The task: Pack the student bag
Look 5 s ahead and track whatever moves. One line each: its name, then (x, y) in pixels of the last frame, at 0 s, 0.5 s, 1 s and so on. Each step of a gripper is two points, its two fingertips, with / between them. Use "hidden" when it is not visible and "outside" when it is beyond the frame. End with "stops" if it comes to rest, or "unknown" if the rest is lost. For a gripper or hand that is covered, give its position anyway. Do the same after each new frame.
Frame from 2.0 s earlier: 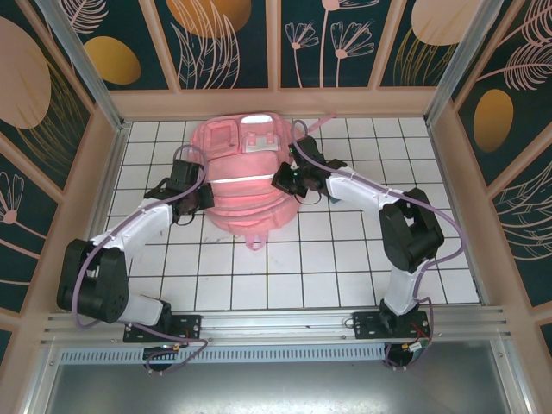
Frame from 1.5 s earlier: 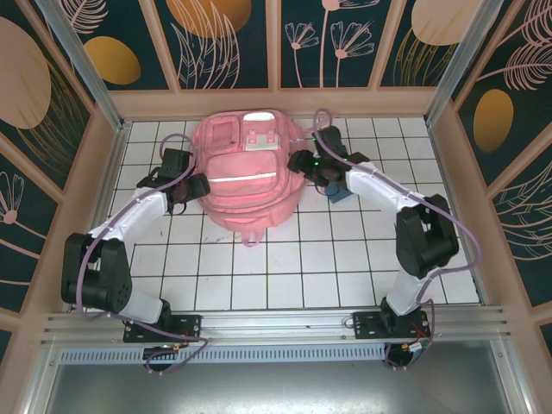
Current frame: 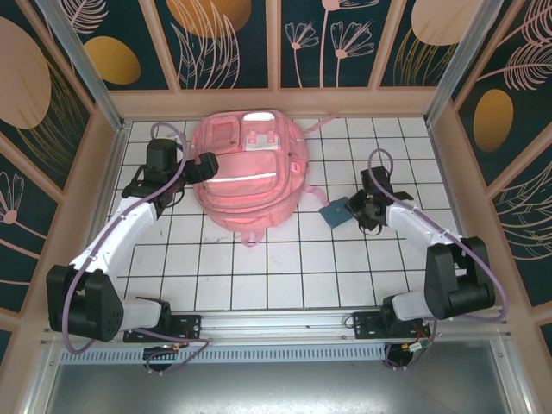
pink backpack: (249, 171) (249, 171) (249, 171) (249, 171) (249, 171) (249, 171) (249, 171) (249, 171) (249, 171) (254, 168) (263, 169)
blue wallet: (337, 212) (337, 212) (337, 211) (336, 211) (341, 198) (343, 188) (341, 185) (336, 183) (326, 179) (286, 180) (285, 168)
robot's left gripper: (183, 167)/(211, 160) (186, 168)/(214, 161) (189, 169)/(216, 163) (190, 168)/(217, 162) (213, 170)/(240, 170) (234, 175)/(256, 193) (237, 184)/(249, 197) (238, 178)/(247, 189) (242, 174)/(245, 178) (253, 161)/(254, 161) (276, 154)/(276, 154)
robot's right gripper: (350, 207)/(358, 216) (342, 210)/(348, 218) (344, 211)/(352, 221) (344, 214)/(348, 220) (351, 206)/(351, 206) (356, 189)/(356, 189) (352, 188)/(352, 188) (350, 186)/(350, 186) (337, 181)/(337, 181) (298, 182)/(298, 182) (295, 170)/(295, 170)

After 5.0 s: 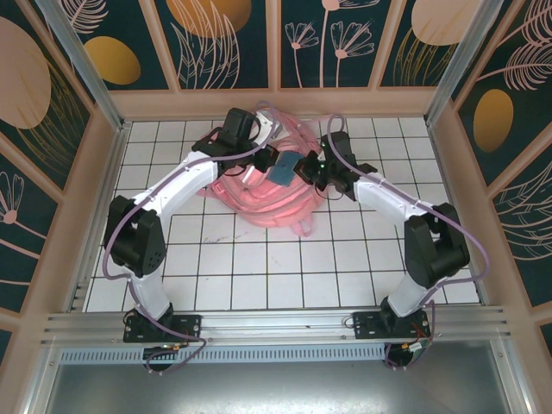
pink backpack: (263, 169) (267, 172) (269, 174) (269, 174) (269, 174) (270, 174) (273, 174) (275, 174) (277, 174) (281, 173) (283, 174)
robot's left gripper: (276, 154)/(277, 155) (278, 150)/(284, 153) (243, 145)/(263, 145) (228, 190)/(248, 185) (234, 194)/(245, 186) (243, 189)/(248, 185) (250, 183)/(250, 183) (255, 181)/(255, 180) (257, 180)/(257, 179) (261, 183)/(262, 182) (265, 185)/(265, 185)
robot's right gripper: (295, 170)/(295, 170) (280, 163)/(283, 167) (301, 181)/(307, 190) (302, 187)/(312, 193) (279, 201)/(295, 206) (269, 203)/(285, 207) (258, 209)/(272, 211) (259, 201)/(269, 203) (266, 199)/(273, 202) (278, 204)/(281, 205) (289, 207)/(292, 207)

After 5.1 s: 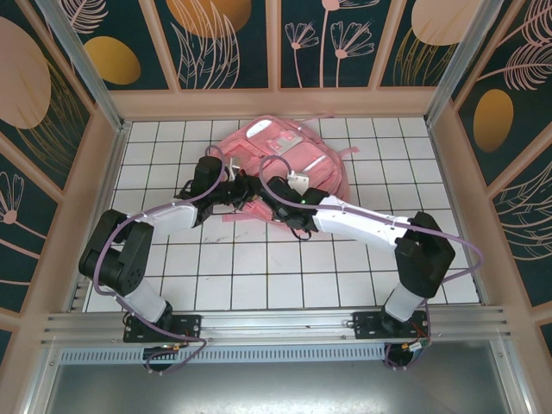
pink backpack: (283, 174) (278, 173) (278, 173) (277, 173) (276, 173) (274, 174) (276, 184) stops
robot's left gripper: (265, 185)/(265, 185) (258, 184)/(258, 183) (257, 185)/(258, 185) (257, 185)/(257, 185) (254, 184)/(254, 183) (244, 181)/(244, 180) (217, 175)/(226, 166) (215, 203)/(223, 194) (226, 201)/(229, 195) (228, 200)/(228, 199) (227, 200)/(227, 200)
robot's right gripper: (290, 207)/(292, 207) (324, 210)/(331, 210) (286, 215)/(301, 209) (285, 211)/(296, 206) (294, 205)/(294, 205) (306, 188)/(306, 188) (271, 214)/(271, 214) (256, 214)/(256, 214) (258, 216)/(258, 216) (276, 213)/(277, 213) (308, 203)/(309, 203)

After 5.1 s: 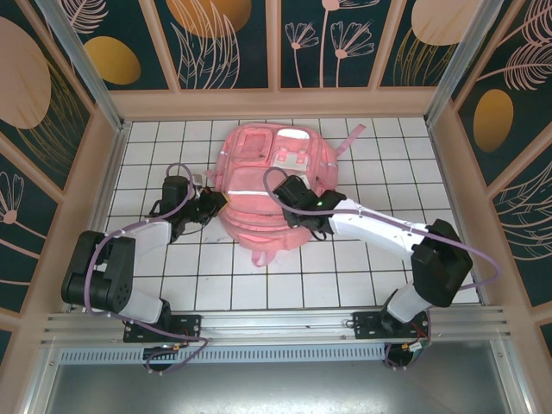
pink backpack: (276, 186) (278, 186) (278, 186) (278, 186) (278, 186) (270, 182) (260, 179) (255, 181) stops
robot's left gripper: (227, 200)/(228, 200) (232, 196)/(232, 195) (234, 195)/(234, 195) (235, 196)/(235, 195) (230, 197)/(230, 197) (226, 197)/(226, 197) (222, 196)/(223, 196) (203, 200)/(218, 190) (216, 208)/(223, 195) (217, 207)/(218, 201) (224, 205)/(224, 204)
robot's right gripper: (296, 210)/(302, 208) (265, 218)/(282, 219) (261, 213)/(277, 216) (278, 215)/(278, 215) (303, 212)/(304, 212) (308, 196)/(309, 196) (302, 178)/(303, 178) (279, 193)/(279, 193) (267, 198)/(267, 198) (266, 200)/(267, 200) (279, 190)/(279, 190)

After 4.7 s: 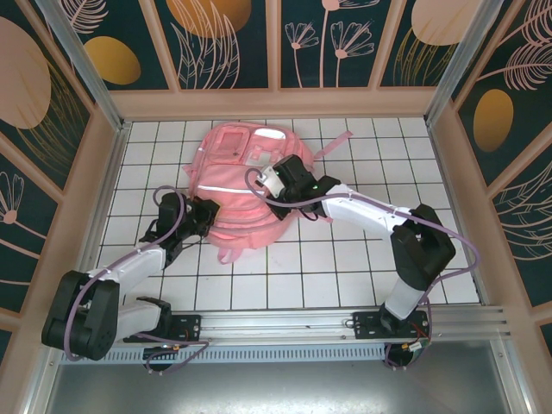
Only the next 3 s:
pink backpack: (251, 184) (253, 182) (257, 181) (261, 179) stops
robot's left gripper: (218, 206)/(219, 205) (226, 202)/(226, 201) (203, 191)/(220, 175) (139, 193)/(166, 175) (135, 196)/(166, 186) (144, 195)/(176, 189) (142, 192)/(173, 184)
robot's right gripper: (272, 200)/(272, 200) (281, 187)/(281, 187) (297, 172)/(323, 166) (386, 159)/(417, 174) (390, 179)/(419, 191) (372, 185)/(402, 191) (375, 184)/(404, 189)

